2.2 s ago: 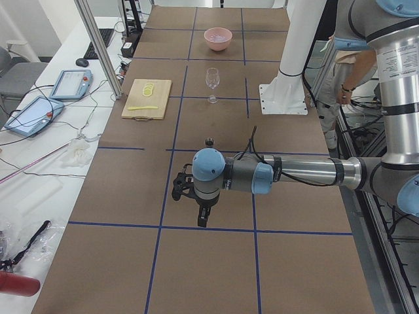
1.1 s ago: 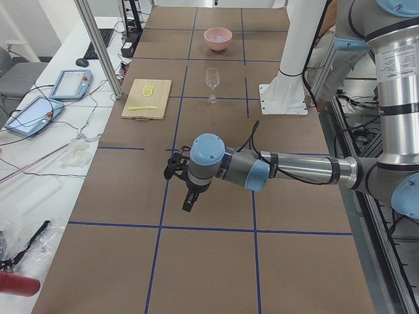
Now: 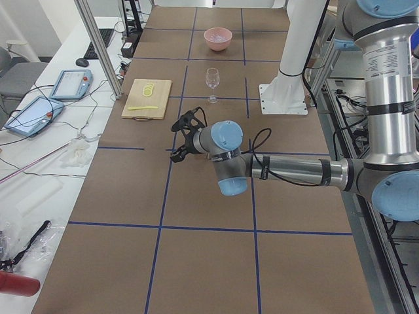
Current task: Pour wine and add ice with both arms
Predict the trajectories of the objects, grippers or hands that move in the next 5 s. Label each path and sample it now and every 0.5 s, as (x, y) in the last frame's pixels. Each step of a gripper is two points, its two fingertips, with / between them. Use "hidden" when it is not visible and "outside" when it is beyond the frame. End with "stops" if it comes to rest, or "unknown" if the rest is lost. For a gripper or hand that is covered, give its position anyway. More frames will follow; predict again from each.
robot's left gripper: (173, 153)/(188, 138) (184, 139)/(195, 124) (196, 142)/(204, 128) (208, 148)/(213, 134) (209, 153)/(213, 139) (208, 157)/(213, 143) (207, 155)/(210, 147) stops

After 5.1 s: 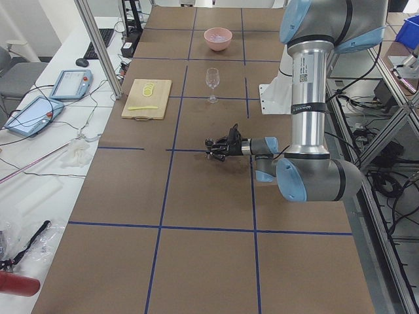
steel jigger: (209, 148) (209, 148) (207, 139) (205, 128) (203, 117) (200, 108) (197, 99) (197, 86) (200, 79) (202, 78) (203, 76)
robot's left gripper: (206, 152)/(208, 147) (206, 153)/(208, 148) (206, 150)/(207, 147) (205, 140)/(206, 137) (201, 121)/(202, 119) (198, 112)/(199, 110) (194, 102)/(196, 100) (193, 88)/(195, 88) (197, 80)/(199, 80) (200, 79)/(202, 80) (201, 77)/(203, 78)

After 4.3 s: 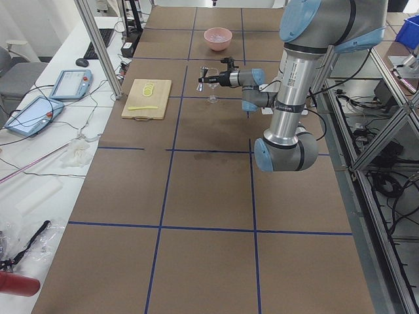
steel jigger: (202, 79) (203, 77) (203, 74) (204, 72) (204, 71) (204, 70) (205, 67) (205, 65) (206, 72) (207, 85) (205, 106)
robot's left gripper: (199, 81)/(201, 80) (201, 78)/(203, 79) (201, 75)/(203, 76) (200, 73)/(202, 75) (200, 71)/(201, 74) (200, 68)/(201, 71) (201, 68)/(202, 71) (202, 64)/(203, 67) (202, 70)/(204, 72) (205, 86)/(208, 86) (203, 106)/(206, 104)

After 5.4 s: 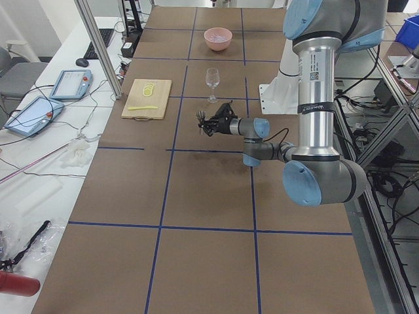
steel jigger: (201, 122) (201, 134) (200, 146) (203, 148) (207, 148) (208, 148) (209, 148) (209, 148) (209, 148) hidden hidden
robot's left gripper: (199, 124)/(201, 121) (195, 141)/(196, 137) (196, 150)/(197, 147) (202, 151)/(203, 148) (205, 151)/(206, 148) (206, 151)/(207, 148) (205, 153)/(210, 140) (202, 146)/(207, 132) (196, 142)/(204, 129) (167, 152)/(178, 142) (131, 158)/(146, 149)

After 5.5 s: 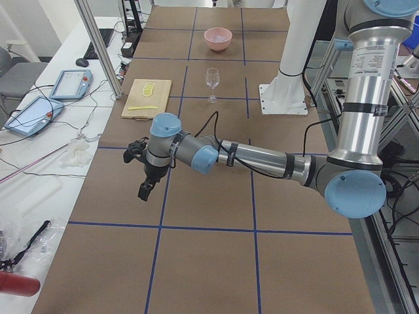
clear ice cube: (219, 39) (219, 39) (219, 39) (219, 39) (219, 39) (219, 39) (219, 39) (219, 39) (217, 40) (213, 41) (210, 43)
robot's left gripper: (145, 201)/(157, 183) (183, 225)/(191, 203) (194, 223)/(201, 200) (192, 220)/(200, 197) (190, 218)/(199, 196) (189, 217)/(198, 195) (189, 217)/(198, 195) (189, 217)/(198, 195) (189, 218)/(198, 196) (191, 220)/(199, 198) (192, 221)/(200, 198)
robot's right gripper: (215, 8)/(214, 4) (215, 7)/(213, 3) (213, 5)/(212, 1) (213, 16)/(213, 12) (216, 32)/(215, 27) (219, 37)/(218, 32) (221, 40)/(220, 36) (221, 41)/(220, 38) (220, 40)/(220, 39) (217, 39)/(217, 37) (210, 41)/(210, 40)

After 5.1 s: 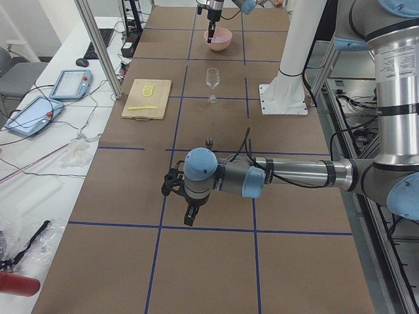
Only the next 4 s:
clear ice cube: (209, 43) (209, 54) (210, 60) (212, 66) (213, 69) (214, 75) (213, 81) stops
robot's left gripper: (191, 220)/(200, 198) (190, 220)/(199, 198) (190, 220)/(199, 198) (190, 221)/(199, 199) (191, 222)/(199, 200) (190, 222)/(199, 199) (192, 225)/(200, 202) (193, 229)/(201, 206) (196, 235)/(204, 211)
robot's right gripper: (209, 43)/(209, 42) (210, 54)/(210, 52) (209, 64)/(209, 62) (212, 68)/(212, 66) (214, 70)/(214, 67) (214, 71)/(215, 63) (203, 60)/(203, 51) (199, 40)/(196, 32) (207, 18)/(206, 10)

